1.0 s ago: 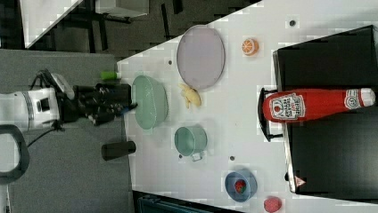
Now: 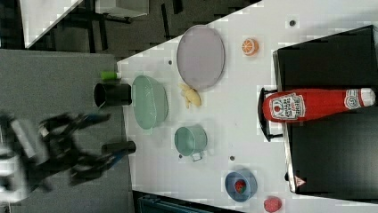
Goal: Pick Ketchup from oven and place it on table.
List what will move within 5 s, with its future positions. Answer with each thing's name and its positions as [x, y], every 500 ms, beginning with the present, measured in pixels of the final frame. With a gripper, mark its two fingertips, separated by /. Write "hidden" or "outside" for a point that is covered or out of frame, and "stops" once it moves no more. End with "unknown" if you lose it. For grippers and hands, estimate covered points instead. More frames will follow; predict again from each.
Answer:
red ketchup bottle: [314, 104] [314, 104] [314, 104] [313, 104] [310, 106] [307, 107] [261, 98] [181, 79] [167, 83] [191, 99] [215, 114]
black robot gripper: [110, 116]/[128, 152] [173, 107]/[185, 142] [235, 99]/[243, 133] [290, 91]/[293, 125] [286, 92]/[290, 124] [282, 92]/[286, 124] [242, 88]/[251, 112] [173, 79]/[190, 92] [164, 85]/[182, 94] [187, 99]/[204, 108] [210, 113]/[226, 123]

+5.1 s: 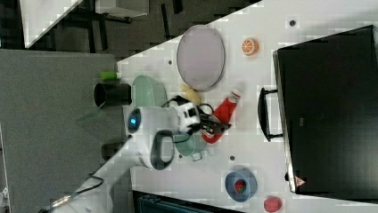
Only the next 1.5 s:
red ketchup bottle: [220, 118] [230, 124] [234, 127] [234, 127]
black robot gripper: [216, 116]/[231, 126] [207, 112]/[223, 125] [175, 108]/[191, 127] [126, 104]/[141, 130]

